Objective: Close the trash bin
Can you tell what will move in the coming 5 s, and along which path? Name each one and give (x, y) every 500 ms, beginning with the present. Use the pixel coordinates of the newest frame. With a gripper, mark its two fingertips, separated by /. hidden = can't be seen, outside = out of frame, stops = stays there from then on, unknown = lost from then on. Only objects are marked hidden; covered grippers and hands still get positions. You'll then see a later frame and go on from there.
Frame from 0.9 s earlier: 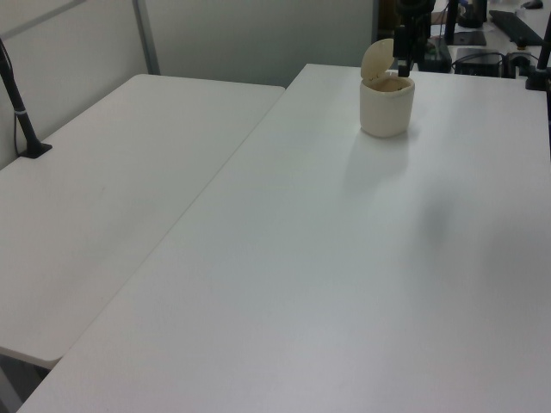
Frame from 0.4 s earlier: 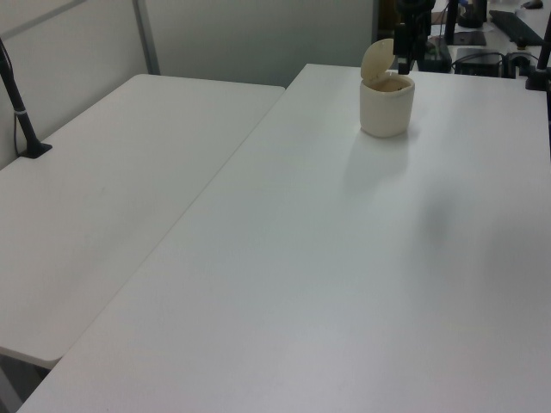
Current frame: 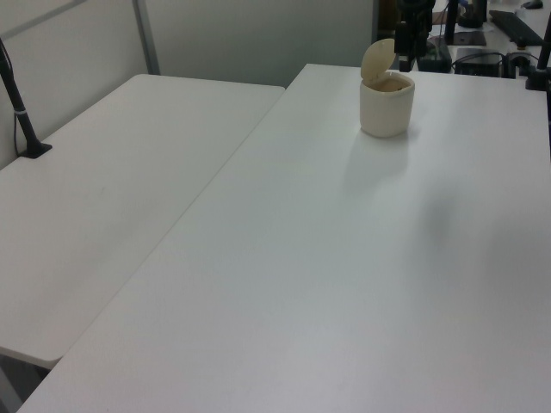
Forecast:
gripper: (419, 57)/(405, 72) (415, 60)/(407, 68) (392, 46)/(391, 46) (392, 9)/(392, 9) (386, 21)/(385, 21) (378, 32)/(377, 32) (378, 37)/(377, 37) (384, 57)/(383, 57) (385, 86)/(384, 86) stops

